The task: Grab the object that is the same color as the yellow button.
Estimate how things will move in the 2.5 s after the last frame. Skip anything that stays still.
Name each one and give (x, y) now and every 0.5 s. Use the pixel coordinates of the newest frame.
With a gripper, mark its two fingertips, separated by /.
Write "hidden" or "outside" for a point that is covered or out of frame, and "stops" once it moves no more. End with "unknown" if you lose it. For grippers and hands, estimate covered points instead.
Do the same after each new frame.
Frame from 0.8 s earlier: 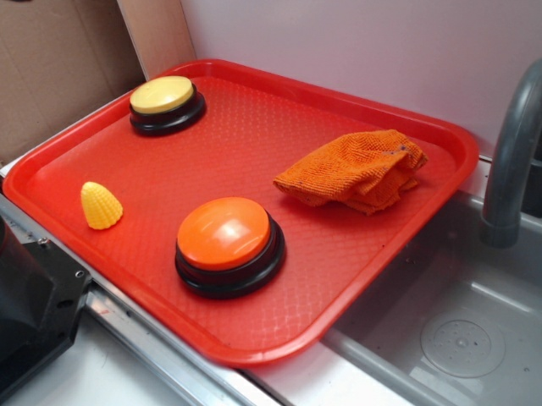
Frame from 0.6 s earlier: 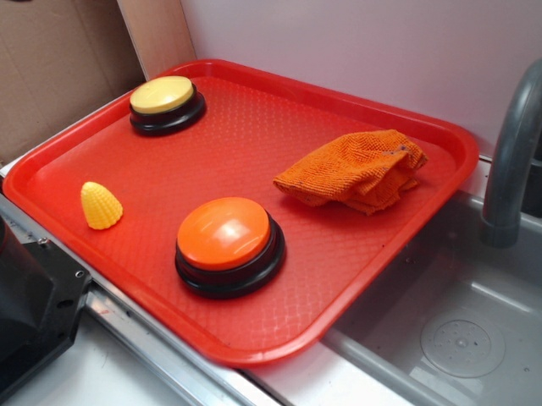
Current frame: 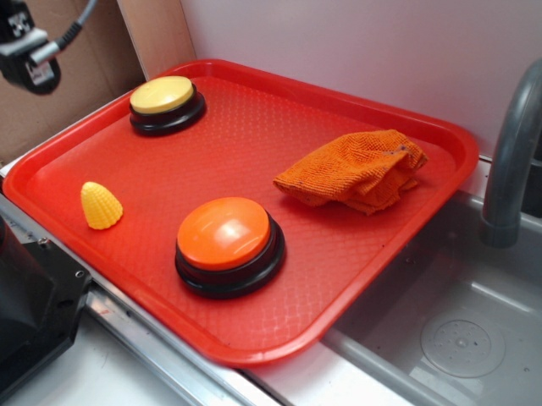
yellow toy corn: (101, 206) (101, 206) (101, 206) (101, 206) (89, 184) (60, 129)
robot's right gripper: (8, 64)/(49, 81) (39, 126)/(78, 146) (69, 172)/(105, 197) (96, 201)/(130, 226) (98, 206)/(125, 225) (66, 141)/(92, 159)

